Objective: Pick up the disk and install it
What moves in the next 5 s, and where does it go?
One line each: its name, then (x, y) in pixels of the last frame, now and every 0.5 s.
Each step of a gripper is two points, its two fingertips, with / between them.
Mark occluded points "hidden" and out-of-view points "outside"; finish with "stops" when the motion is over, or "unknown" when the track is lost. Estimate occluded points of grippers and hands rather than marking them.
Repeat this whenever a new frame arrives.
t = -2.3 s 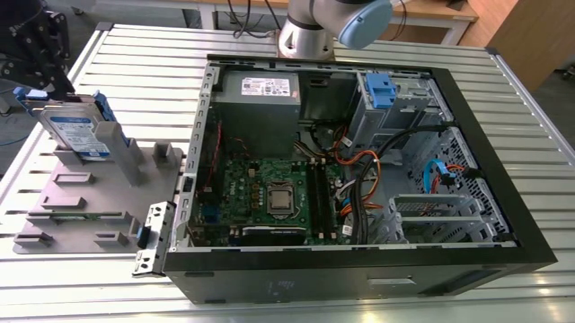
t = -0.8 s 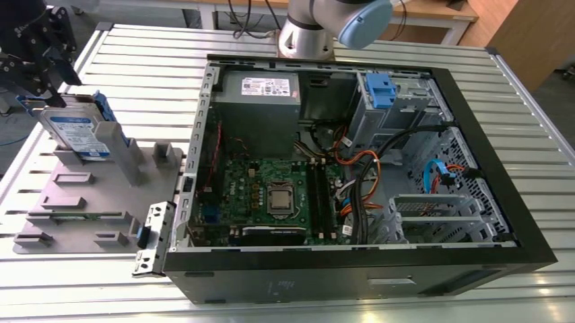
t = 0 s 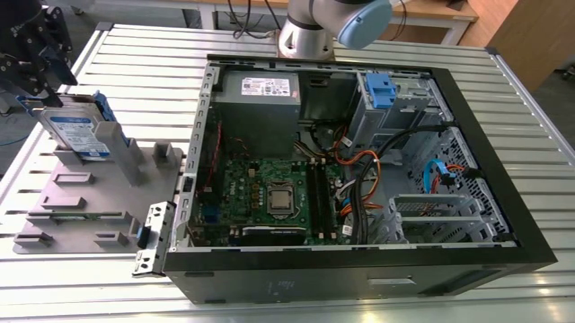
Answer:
black robot gripper: (57, 107)/(75, 84) (57, 109)/(73, 87) (57, 111)/(72, 89) (60, 114)/(73, 91) (62, 116)/(74, 93) (64, 118)/(75, 95) stops

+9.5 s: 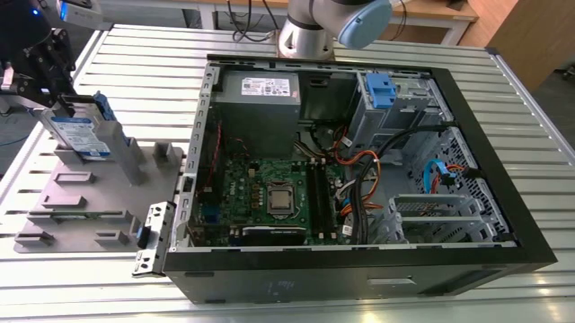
hard disk in blue caddy: (81, 127) (81, 127) (79, 124) (78, 121) (77, 120) (77, 119) (76, 119) stops
black robot gripper: (68, 117)/(75, 100) (68, 117)/(75, 100) (66, 114)/(72, 98) (64, 111)/(70, 95) (63, 110)/(69, 94) (62, 109)/(68, 93) (62, 108)/(68, 92) (61, 108)/(68, 91) stops

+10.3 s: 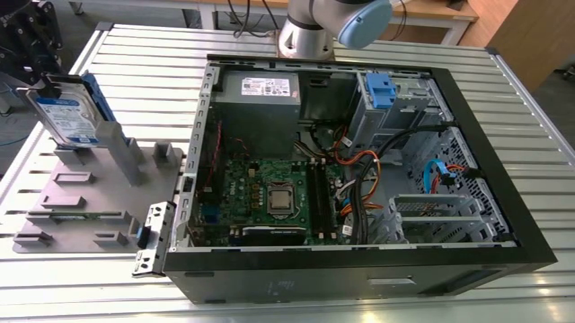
hard disk in blue caddy: (68, 109) (68, 108) (67, 107) (66, 105) (64, 103) (62, 100) (60, 97) (58, 93) stops
black robot gripper: (53, 97)/(59, 81) (52, 96)/(59, 80) (51, 95)/(58, 79) (50, 93)/(56, 76) (48, 90)/(55, 74) (46, 86)/(52, 70) (43, 82)/(49, 66) (40, 78)/(47, 62) stops

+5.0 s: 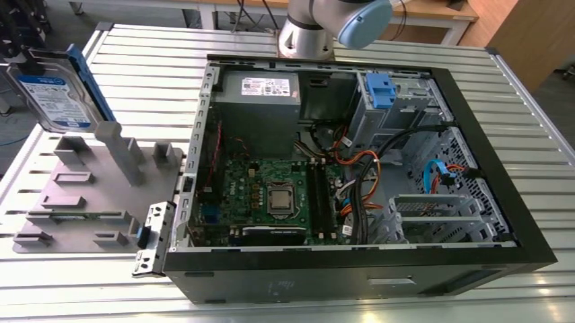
hard disk in blue caddy: (57, 91) (54, 88) (53, 85) (51, 84) (51, 83) (50, 82) (48, 79) (45, 74) (42, 69) (38, 63) (34, 57)
black robot gripper: (38, 74)/(44, 58) (35, 70)/(41, 54) (33, 68)/(39, 51) (31, 66)/(37, 50) (31, 66)/(37, 49) (30, 64)/(36, 48) (27, 60)/(33, 44) (22, 54)/(30, 38) (17, 47)/(25, 31) (12, 39)/(19, 23) (7, 32)/(14, 16)

